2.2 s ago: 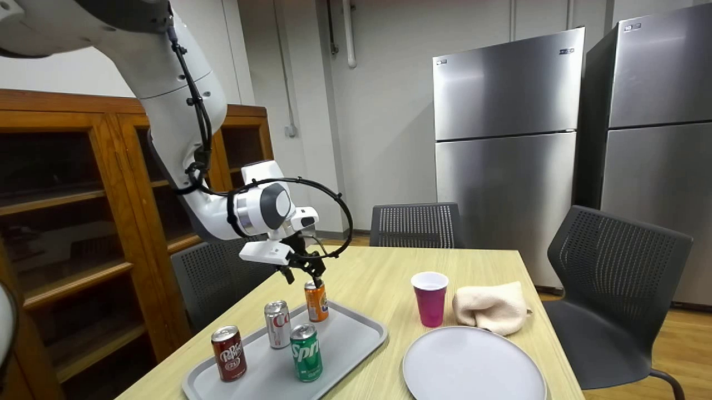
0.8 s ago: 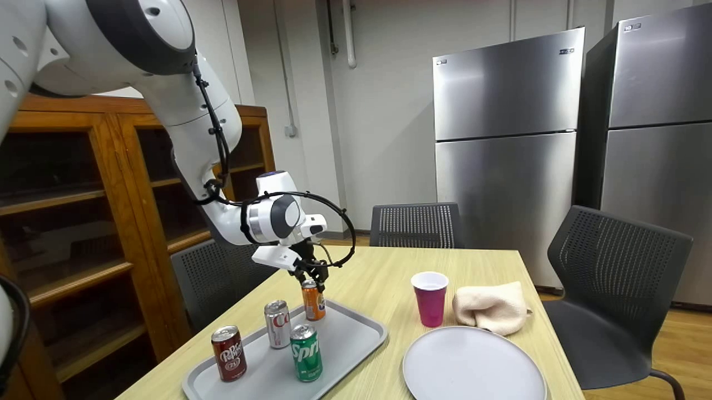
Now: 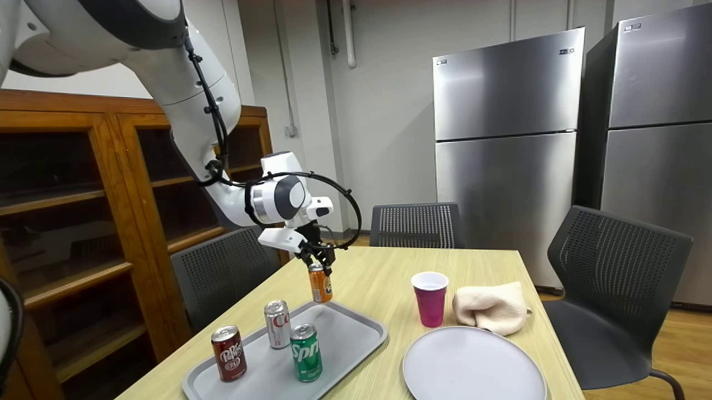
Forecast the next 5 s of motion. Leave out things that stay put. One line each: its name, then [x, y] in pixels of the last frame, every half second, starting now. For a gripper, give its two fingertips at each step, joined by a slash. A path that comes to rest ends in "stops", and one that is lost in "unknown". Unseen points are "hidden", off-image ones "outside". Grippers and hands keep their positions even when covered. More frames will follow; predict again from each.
orange Fanta can: [320, 282] [338, 276] [365, 284] [393, 293] [420, 303] [445, 313] [470, 324] [488, 331] [494, 332] stops
gripper: [329, 273]/[313, 270] [346, 265]/[330, 262] [372, 268]/[354, 264] [402, 281]/[383, 275] [435, 293]/[413, 285] [469, 307]/[445, 297] [495, 319]/[472, 308] [502, 324]/[481, 311] [508, 324]/[488, 312] [514, 320]/[486, 302] [508, 297]/[479, 281]

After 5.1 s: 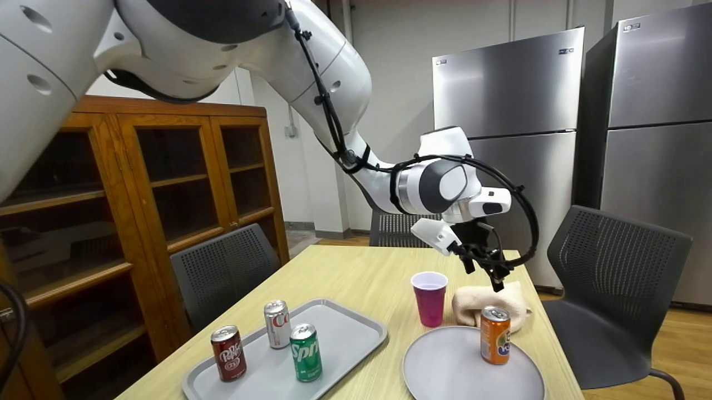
gripper: [501, 290]/[472, 274] [454, 274]/[429, 260] [406, 268]/[382, 257] [363, 267]/[339, 258] [322, 268]/[296, 261] [286, 274]/[259, 270] [273, 285]/[245, 281] [276, 298]/[248, 294] [285, 305]/[258, 301] [288, 311]/[262, 306] [287, 314]/[262, 308]

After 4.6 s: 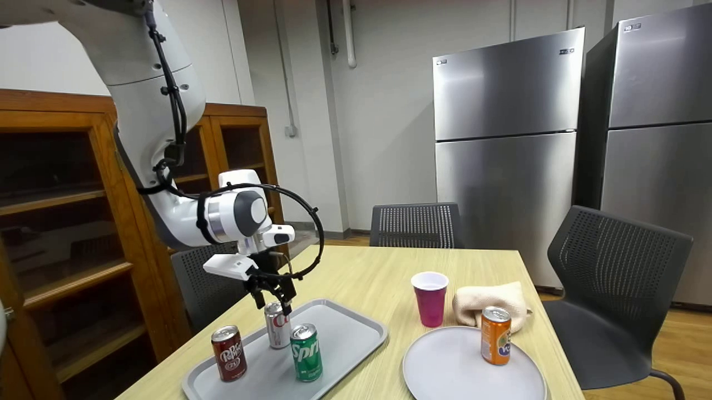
silver Diet Coke can: [278, 324] [278, 324] [278, 320] [286, 300] [310, 276] [349, 274] [385, 281] [420, 298] [451, 324] [474, 346] [492, 361]
gripper: [288, 312]/[262, 307] [286, 314]/[262, 309] [283, 316]/[266, 312] [289, 294]/[272, 290] [316, 271]/[299, 267] [356, 268]/[339, 262] [393, 275]/[375, 268] [427, 292]/[407, 282] [461, 322]/[438, 309] [483, 347]/[459, 331] [501, 360]/[476, 344]

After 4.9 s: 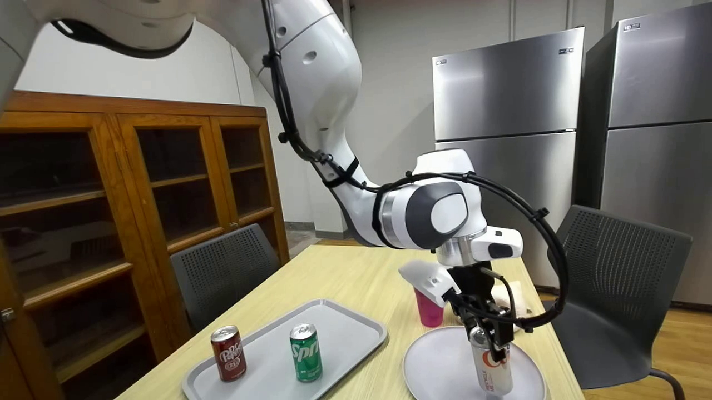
gripper: [500, 359]/[475, 342] [504, 369]/[481, 352] [513, 356]/[479, 332] [487, 320]/[457, 301] [433, 300]/[408, 286] [387, 294]/[364, 282] [350, 301]/[328, 288] [333, 307]/[310, 296] [323, 313]/[299, 305] [314, 323]/[290, 315] [314, 332]/[289, 324]

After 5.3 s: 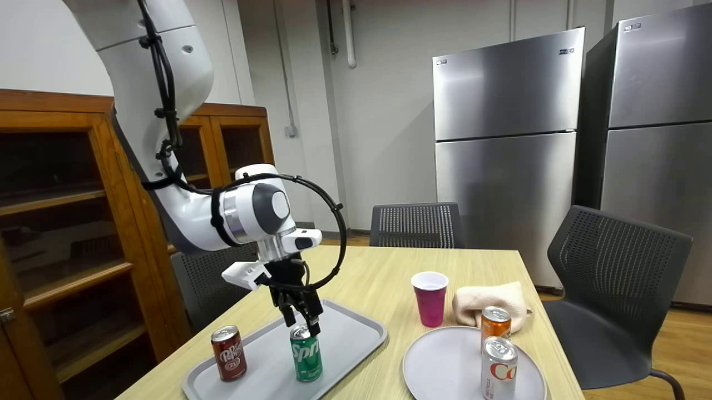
green Sprite can: [306, 352] [306, 352] [306, 352] [308, 349] [315, 346] [318, 346] [318, 346] [318, 345] [319, 344] [321, 342] [323, 339]
gripper: [316, 332]/[292, 325] [319, 334]/[295, 326] [320, 337]/[298, 330] [319, 337]/[304, 331] [327, 319]/[312, 314] [332, 319]/[316, 313] [335, 320]/[311, 312] [333, 325]/[309, 318] [330, 332]/[308, 325] [326, 334]/[311, 328] [327, 327]/[312, 322]

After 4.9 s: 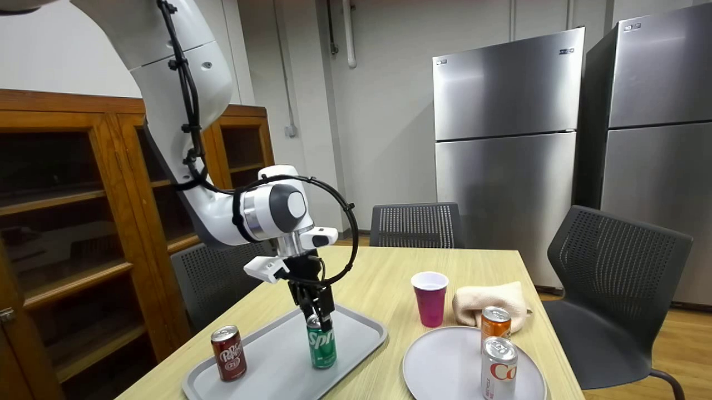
green Sprite can: [322, 341] [332, 328] [346, 316] [375, 312] [404, 310] [425, 313] [440, 318] [447, 323] [451, 328] stops
gripper: [327, 329]/[312, 323] [331, 314]/[315, 308] [352, 307]/[336, 300] [384, 304]/[366, 296] [412, 303]/[393, 294] [435, 307]/[415, 298] [450, 312]/[430, 303] [457, 316]/[437, 307] [461, 317]/[439, 308] [468, 307]/[438, 296] [458, 297]/[429, 287]

